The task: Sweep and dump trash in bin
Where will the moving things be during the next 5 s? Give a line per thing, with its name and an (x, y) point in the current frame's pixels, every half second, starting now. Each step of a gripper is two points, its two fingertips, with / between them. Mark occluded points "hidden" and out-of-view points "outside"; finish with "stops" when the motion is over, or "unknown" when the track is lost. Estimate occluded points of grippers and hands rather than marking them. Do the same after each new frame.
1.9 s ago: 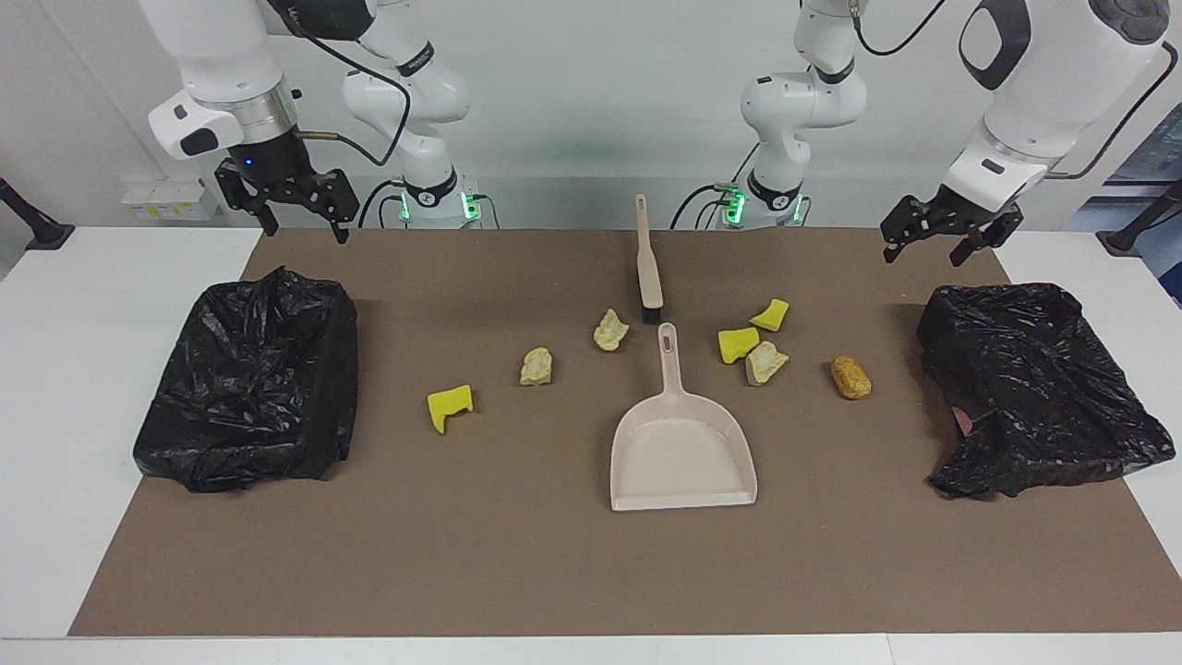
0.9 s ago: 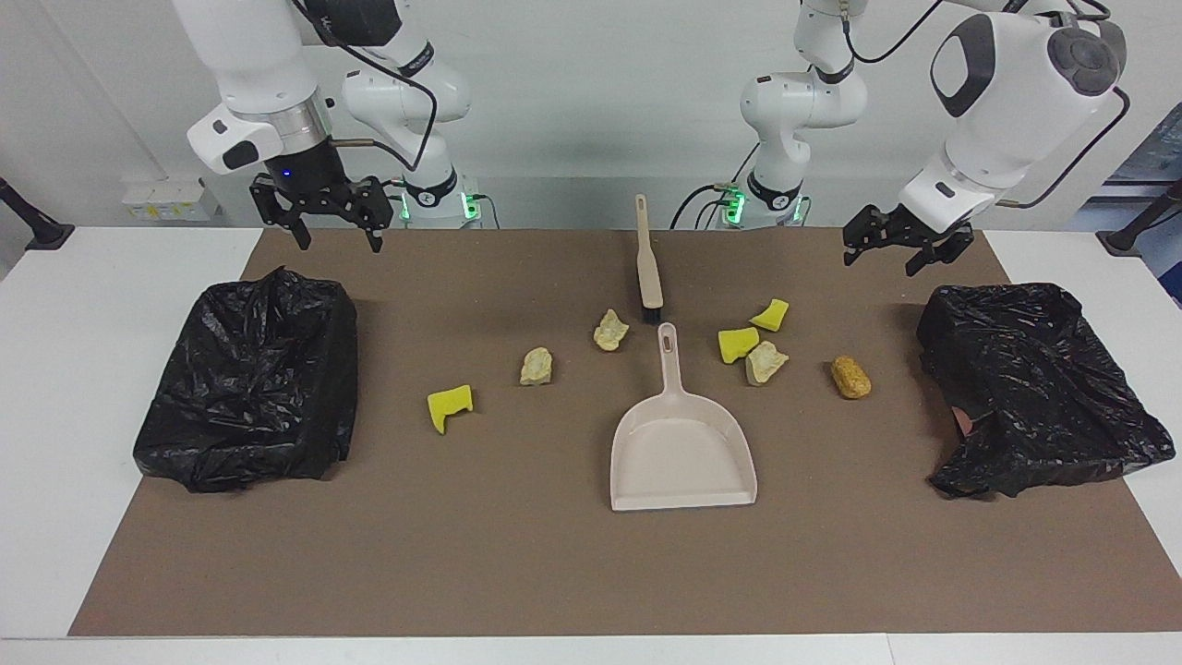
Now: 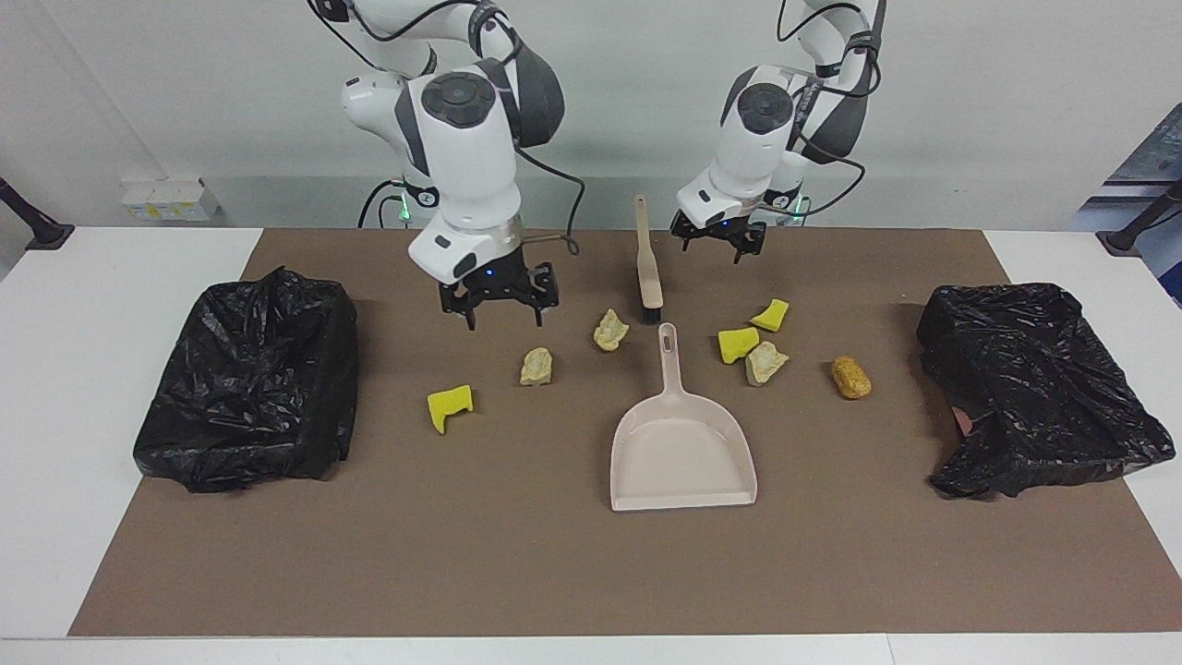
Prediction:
beige dustpan: (682, 441) (682, 441) (682, 441) (682, 441) (682, 441) (676, 463) (670, 464) (665, 464) (665, 464) (665, 471) (665, 460)
beige hand brush with black bristles: (648, 266) (648, 266) hidden (641, 266) hidden (693, 290) (733, 300) (795, 316) (868, 325) (887, 339) (845, 349)
yellow sponge piece with green backing: (737, 344) (737, 344) (737, 344) (737, 344) (737, 344) (737, 344) (742, 345) (773, 356) (813, 387) (820, 393) (801, 398)
orange-brown oval lump: (850, 377) (850, 377) (850, 377) (850, 377) (850, 377) (850, 377) (850, 377) (850, 377) (850, 377) (850, 377) (819, 375)
robot's left gripper: (689, 249)/(737, 261) (627, 232)/(670, 238) (618, 230)/(651, 233) (632, 236)/(643, 237) (645, 246)/(657, 245) (674, 255)/(687, 256) (723, 259)/(737, 259) (774, 271)/(788, 269) (835, 289)/(848, 286) (866, 295)/(879, 293) (824, 310)/(837, 309)
robot's right gripper: (469, 323)/(530, 320) (567, 359)/(625, 355) (638, 367)/(690, 363) (654, 360)/(704, 354) (656, 363)/(680, 361) (642, 379)/(647, 378) (628, 380)/(634, 379) (616, 378)/(639, 371) (617, 382)/(642, 375) (619, 385)/(635, 380) (582, 400)/(595, 389)

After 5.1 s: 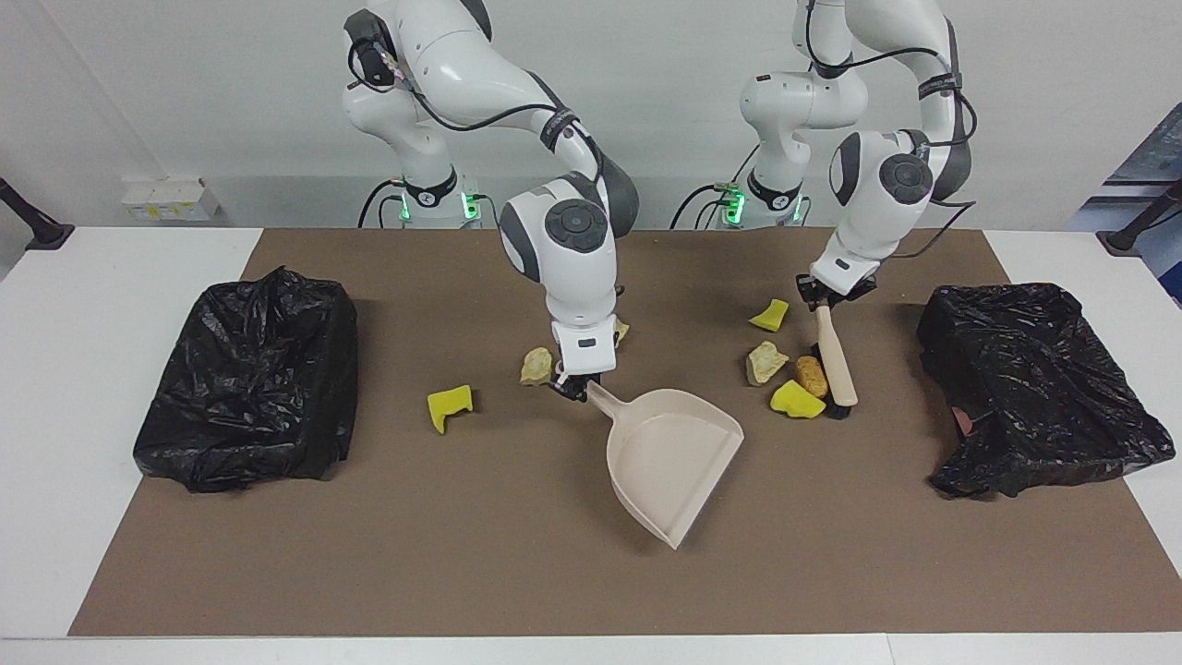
beige dustpan: (665, 456) (665, 405) (652, 399) (654, 396) (659, 390) stops
beige hand brush with black bristles: (833, 351) (804, 351) (842, 320) (807, 288) (763, 283) (770, 328) (786, 337) (797, 344) (757, 352) (714, 348) (735, 330)
yellow sponge piece with green backing: (796, 399) (765, 403) (765, 403) (765, 403) (765, 404) (768, 413) (763, 425) (763, 425) (754, 429) (739, 436) (739, 436)
small yellow sponge piece: (770, 314) (770, 314) (770, 314) (770, 314) (765, 317) (752, 345) (755, 352) (761, 341) (745, 336) (718, 331) (713, 327)
pale beige scrap: (765, 364) (752, 357) (752, 357) (752, 357) (750, 359) (736, 376) (731, 382) (731, 382) (706, 375) (660, 362) (651, 360)
orange-brown oval lump: (811, 375) (778, 373) (778, 373) (778, 373) (778, 374) (777, 378) (770, 388) (769, 389) (734, 390) (674, 392) (657, 393)
robot's left gripper: (813, 309)/(827, 309) (788, 307)/(802, 307) (808, 284)/(820, 279) (769, 258)/(779, 250) (715, 257)/(724, 249) (725, 303)/(734, 296) (751, 303)/(761, 297) (769, 304)/(780, 300) (736, 317)/(748, 316) (680, 305)/(693, 306) (709, 290)/(722, 288)
robot's right gripper: (581, 399)/(592, 386) (579, 394)/(581, 379) (570, 395)/(570, 380) (571, 394)/(571, 379) (577, 389)/(577, 373) stops

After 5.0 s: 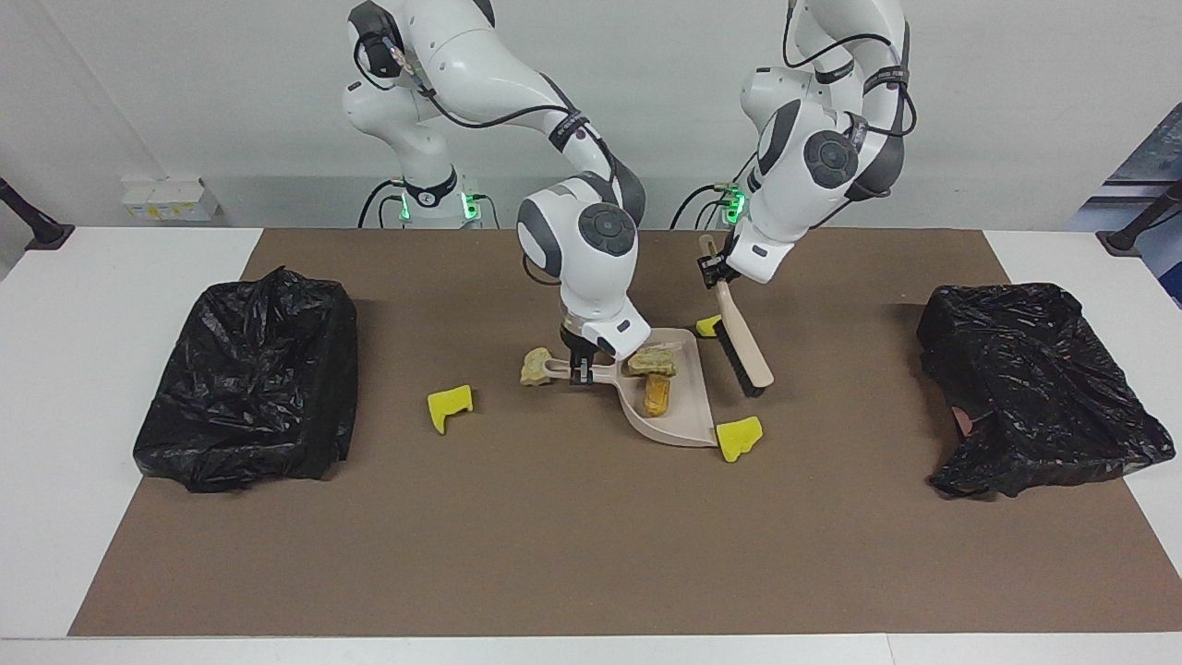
beige dustpan: (658, 384) (658, 384) (658, 384) (654, 381) (654, 379) (654, 379) (653, 379) (649, 381) (642, 385) (609, 392) (512, 382)
beige hand brush with black bristles: (737, 329) (736, 299) (711, 291) (703, 335) (713, 349) (769, 364) (774, 390) (731, 368) (718, 359) (761, 372) (740, 348)
yellow sponge piece with green backing: (739, 436) (739, 436) (739, 436) (739, 436) (739, 436) (739, 436) (736, 434) (699, 416) (661, 409) (636, 420) (537, 412)
small yellow sponge piece: (713, 327) (716, 328) (713, 332) (699, 380) (682, 395) (689, 392) (688, 392) (672, 388) (645, 378) (617, 384) (525, 373)
pale beige scrap: (650, 360) (650, 360) (650, 360) (647, 357) (646, 357) (646, 357) (646, 357) (643, 356) (638, 353) (609, 358) (519, 346)
orange-brown oval lump: (656, 393) (656, 393) (656, 393) (654, 390) (645, 388) (645, 388) (644, 388) (633, 388) (617, 389) (584, 395) (486, 383)
robot's left gripper: (709, 287)/(721, 285) (699, 252)/(708, 244) (668, 265)/(676, 258) (666, 305)/(676, 300) (690, 304)/(702, 303) (752, 319)/(765, 319) (761, 351)/(775, 353) (736, 317)/(748, 322) (713, 310)/(726, 314) (764, 328)/(777, 331) (726, 310)/(739, 311)
robot's right gripper: (576, 384)/(575, 369) (575, 384)/(575, 369) (575, 384)/(575, 369) (574, 385)/(572, 370) (574, 385)/(572, 370) (574, 385)/(572, 370) (572, 385)/(571, 370) (567, 383)/(567, 367) (559, 387)/(559, 372) (531, 396)/(531, 380) (423, 376)/(426, 360)

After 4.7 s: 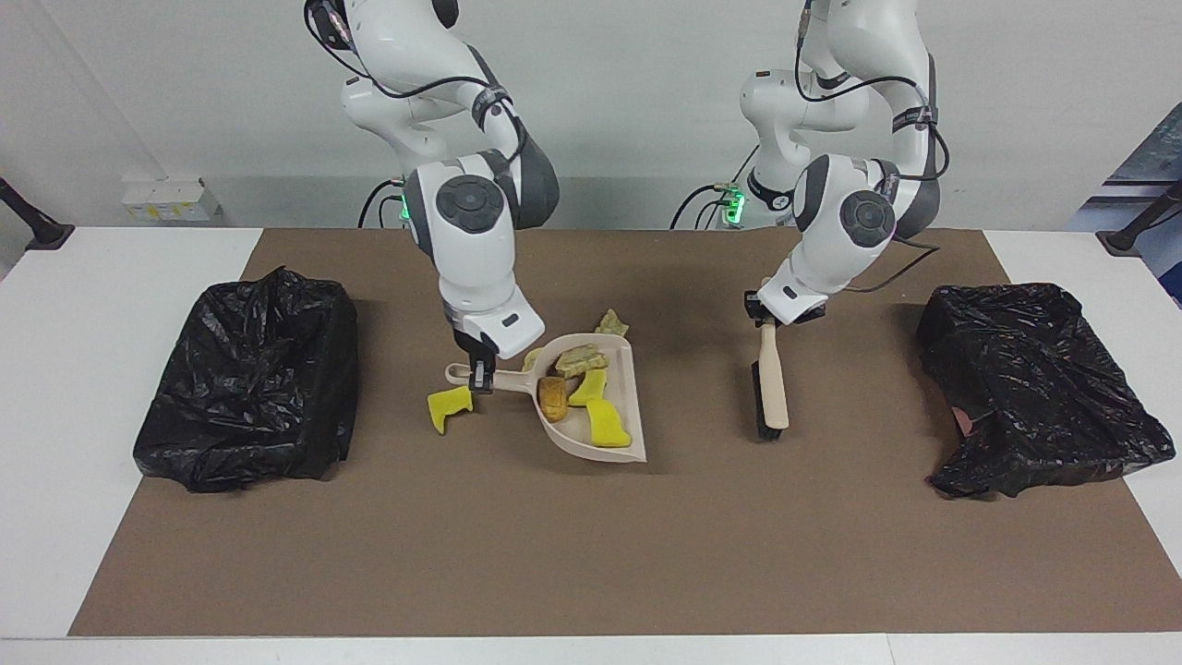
beige dustpan: (576, 395) (448, 368) (310, 337) (225, 326) (208, 330) (201, 309) (205, 296) (316, 352) (441, 428) (551, 479) (645, 482)
beige hand brush with black bristles: (770, 369) (709, 328) (670, 295) (662, 288) (661, 288) (661, 288) (661, 288) (661, 288) (661, 288) (661, 288) hidden
yellow sponge piece with green backing: (606, 425) (469, 399) (321, 367) (236, 356) (229, 373) (257, 387) (283, 399) stops
small yellow sponge piece: (589, 386) (462, 360) (326, 330) (243, 321) (246, 332) (283, 331) (316, 331) hidden (316, 331) stops
pale beige scrap: (580, 360) (459, 333) (325, 304) (243, 293) (248, 303) (284, 299) (316, 296) hidden (316, 296) stops
orange-brown oval lump: (552, 397) (421, 368) (279, 336) (193, 323) (203, 328) (250, 338) (292, 347) hidden (292, 347) stops
robot's left gripper: (758, 325)/(772, 326) (692, 290)/(705, 289) (649, 261)/(661, 260) (639, 258)/(659, 256) (664, 286)/(707, 279) (737, 329)/(783, 324) (819, 328)/(868, 326) (870, 303)/(924, 302) (889, 274)/(949, 275) stops
robot's right gripper: (484, 391)/(486, 375) (348, 356)/(354, 340) (195, 317)/(205, 301) (98, 296)/(109, 281) (94, 291)/(104, 275) (102, 253)/(112, 236) (87, 229)/(101, 214) (219, 272)/(237, 261) (385, 325)/(406, 319) (529, 373)/(549, 373) (633, 387)/(651, 388)

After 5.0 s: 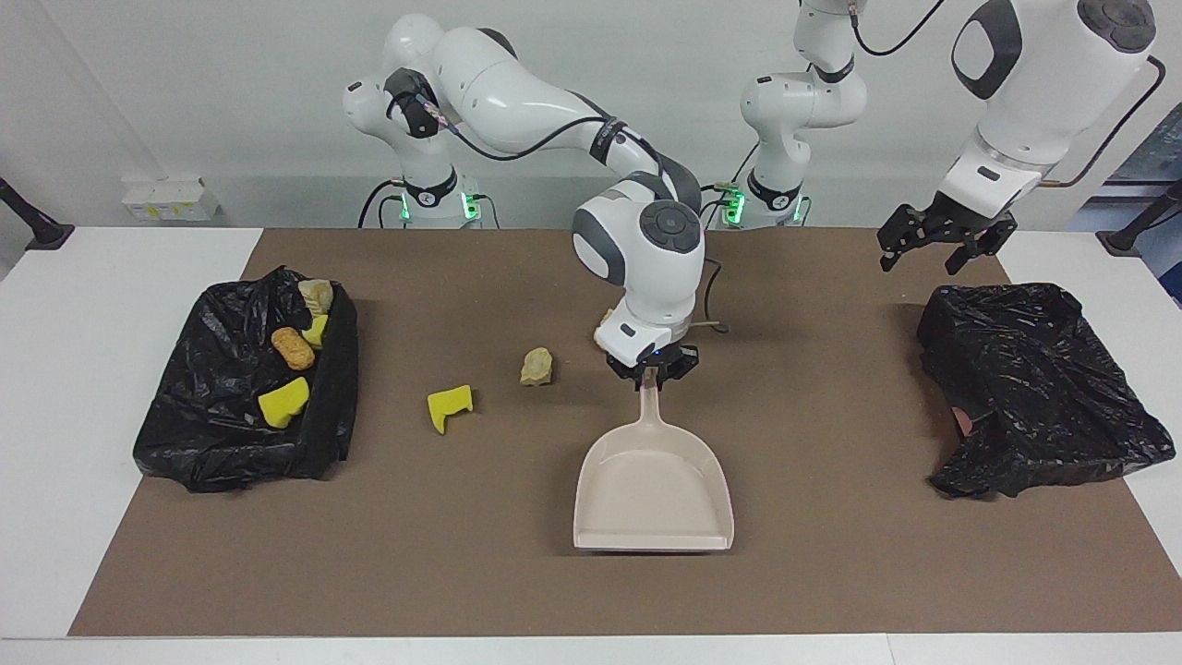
beige dustpan: (652, 482) (674, 477) (686, 473) (683, 469) (683, 469) (683, 469) (683, 469) (678, 471) (676, 475) (711, 478) (736, 429)
beige hand brush with black bristles: hidden hidden hidden (661, 288) (661, 288) (661, 288) (661, 288) (660, 283) (644, 272) (560, 275) (427, 325)
robot's left gripper: (888, 267)/(949, 269) (887, 256)/(948, 258) (883, 253)/(944, 256) (879, 254)/(939, 258) (827, 300)/(888, 310) (747, 343)/(806, 353) (667, 376)/(722, 384) (657, 387)/(700, 392) (672, 392)/(689, 395) (726, 396)/(744, 401) (788, 347)/(804, 358)
robot's right gripper: (637, 387)/(655, 388) (666, 389)/(683, 389) (665, 385)/(686, 384) (652, 334)/(691, 334) (639, 248)/(683, 246) (627, 246)/(664, 245) (634, 243)/(669, 242) (645, 244)/(657, 243) (636, 228)/(648, 228) (554, 223)/(567, 224) (429, 265)/(443, 265)

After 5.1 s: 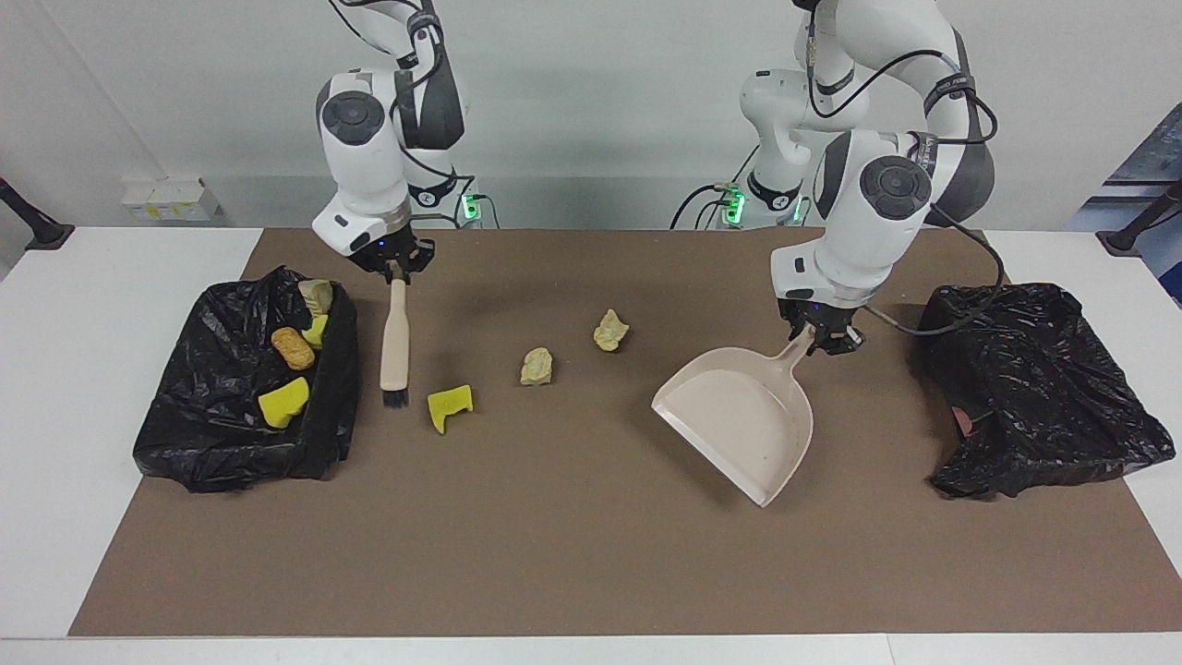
beige dustpan: (741, 416) (737, 372) (704, 335) (681, 324) (665, 327) (658, 357) (712, 387) (792, 393) (886, 376) (923, 365) (997, 338)
beige hand brush with black bristles: (395, 338) (397, 373) (464, 364) (535, 342) (584, 318) (578, 300) (605, 273) (627, 275) stops
notched yellow sponge piece: (449, 405) (449, 405) (503, 396) (582, 378) (636, 354) (671, 381) (732, 416) (814, 426) (905, 411) (941, 401) (1016, 371)
pale beige scrap: (536, 368) (536, 368) (545, 364) (580, 350) (630, 329) (651, 359) (710, 388) (792, 395) (885, 380) (923, 370) (997, 342)
pale beige scrap: (609, 331) (609, 331) (609, 331) (616, 322) (631, 302) (630, 335) (683, 359) (757, 362) (848, 345) (886, 335) (958, 308)
robot's left gripper: (795, 340)/(811, 352) (804, 317)/(814, 331) (775, 289)/(781, 301) (731, 278)/(739, 289) (709, 299)/(717, 309) (723, 323)/(730, 335) (785, 347)/(794, 361) (870, 353)/(881, 369) (979, 342)/(990, 357) (1074, 313)/(1087, 328) (1167, 291)/(1179, 307)
robot's right gripper: (397, 279)/(412, 279) (385, 317)/(400, 316) (446, 312)/(459, 310) (531, 284)/(544, 280) (573, 258)/(586, 254) (565, 245)/(579, 244) (596, 224)/(608, 225) (616, 229)/(628, 228) (608, 231)/(636, 230) (555, 281)/(600, 286) (455, 314)/(505, 321)

